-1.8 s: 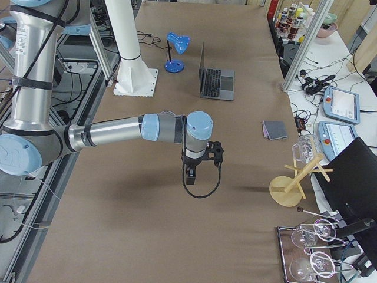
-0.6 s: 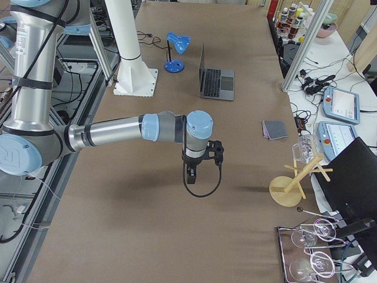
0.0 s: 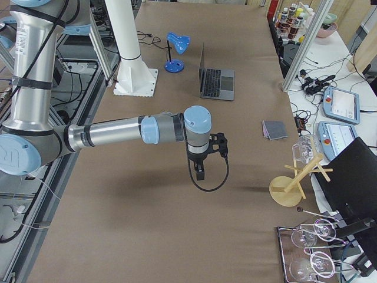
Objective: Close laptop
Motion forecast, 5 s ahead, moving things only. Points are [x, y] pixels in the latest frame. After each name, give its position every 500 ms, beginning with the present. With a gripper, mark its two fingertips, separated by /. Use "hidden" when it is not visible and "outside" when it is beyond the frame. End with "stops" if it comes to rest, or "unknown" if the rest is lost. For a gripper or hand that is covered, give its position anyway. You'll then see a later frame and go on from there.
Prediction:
robot's left gripper: outside outside outside [220, 7]/[215, 10] [211, 25]/[206, 25] [201, 35]/[196, 34] [194, 42]/[193, 42] [192, 50]/[192, 50] [193, 50]/[193, 50] [197, 48]/[197, 48] [202, 47]/[202, 47]
robot's right gripper: [195, 158]/[199, 177] [205, 148]/[212, 166] [205, 133]/[211, 150] [203, 110]/[205, 126] [190, 88]/[191, 103] [181, 76]/[181, 85] [181, 72]/[181, 72] [184, 70]/[184, 70] [190, 71]/[190, 71] [193, 71]/[193, 71] [199, 72]/[199, 72]

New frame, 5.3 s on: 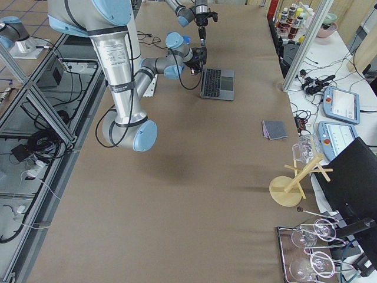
robot's left gripper: [204, 47]/[204, 47] [212, 49]/[212, 49] [220, 52]/[220, 52] [227, 60]/[227, 60] [228, 65]/[228, 65] [227, 65]/[227, 65] [226, 59]/[226, 59] [220, 33]/[217, 37] [223, 3]/[218, 9] outside outside
robot's right gripper: [203, 72]/[203, 72] [213, 75]/[213, 75] [223, 78]/[223, 78] [228, 84]/[228, 84] [227, 90]/[227, 90] [227, 89]/[227, 89] [226, 88]/[225, 91] [219, 94]/[219, 104] [209, 119]/[211, 131] [195, 152]/[198, 170] [187, 173]/[189, 192]

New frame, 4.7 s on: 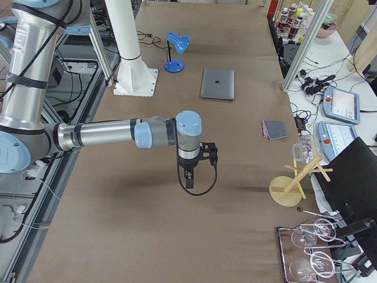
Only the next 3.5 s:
robot's right gripper: [188, 167]/[190, 185] [186, 172]/[188, 191] [182, 170]/[183, 189] [180, 171]/[181, 190] stops

